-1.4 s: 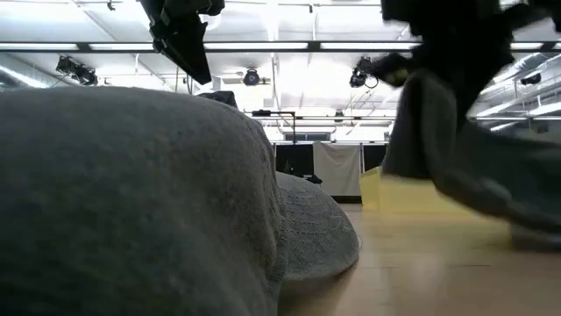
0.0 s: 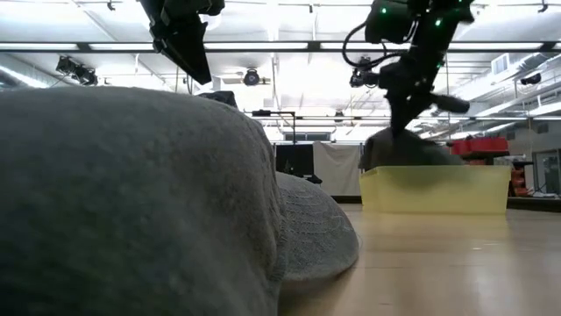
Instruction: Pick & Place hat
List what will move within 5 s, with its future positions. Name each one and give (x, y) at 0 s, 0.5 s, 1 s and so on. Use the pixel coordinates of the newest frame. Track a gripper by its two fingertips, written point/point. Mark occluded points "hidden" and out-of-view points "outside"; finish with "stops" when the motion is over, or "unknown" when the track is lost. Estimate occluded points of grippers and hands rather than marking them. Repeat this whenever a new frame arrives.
dark gray cap: (415, 160) (425, 172) (435, 184) (443, 193) stops
gray baseball cap: (153, 206) (153, 206) (153, 206) (153, 206) (153, 206) (153, 206) (153, 206) (152, 206) (173, 204) (253, 152) (313, 89)
robot's left gripper: (206, 82)/(209, 80) (206, 82)/(209, 80) (206, 82)/(209, 80) (206, 82)/(209, 80) (207, 81)/(209, 79) (222, 38)/(214, 25) (159, 127)/(131, 116) (154, 116)/(132, 99) (141, 171)/(120, 163) (278, 63)/(278, 62) (299, 68)/(299, 67)
robot's right gripper: (394, 136)/(394, 136) (420, 144)/(420, 144) (421, 149)/(421, 149) (411, 148)/(404, 146) (386, 136)/(381, 134) (379, 121)/(375, 122) (371, 111)/(367, 112) (371, 112)/(367, 112) (370, 111)/(366, 112) (380, 103)/(376, 104) (376, 41)/(369, 45)

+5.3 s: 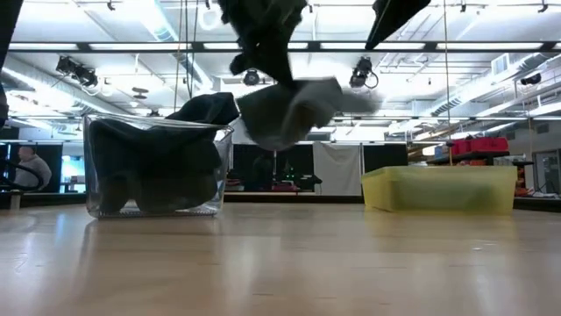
gray baseball cap: (296, 110) (315, 102) (334, 95) (352, 87) (402, 104) (451, 122) (437, 156) (441, 164) stops
robot's left gripper: (292, 85)/(293, 85) (308, 81)/(308, 81) (321, 67)/(322, 66) (323, 62)/(324, 62) (310, 84)/(315, 79) (310, 84)/(314, 80) (309, 84)/(314, 80) (309, 85)/(314, 80) (273, 49)/(278, 46) (176, 24)/(182, 22) (162, 46)/(163, 42)
robot's right gripper: (375, 43)/(368, 49) (358, 64)/(354, 68) (346, 84)/(345, 80) (355, 89)/(355, 89) (388, 106)/(388, 105) (438, 106)/(438, 106) (419, 142)/(419, 142) (421, 160)/(420, 153) (406, 98)/(405, 90) outside (430, 52)/(426, 60)

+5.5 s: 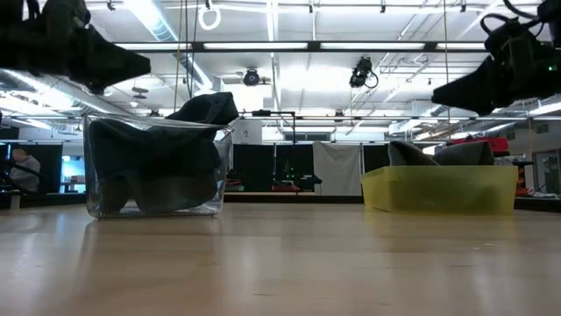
robot's left gripper: (151, 65)/(150, 60) (151, 69)/(149, 63) (145, 73)/(138, 70) (150, 96)/(144, 94) stops
robot's right gripper: (434, 94)/(432, 99) (433, 88)/(431, 94) (432, 79)/(429, 86) stops

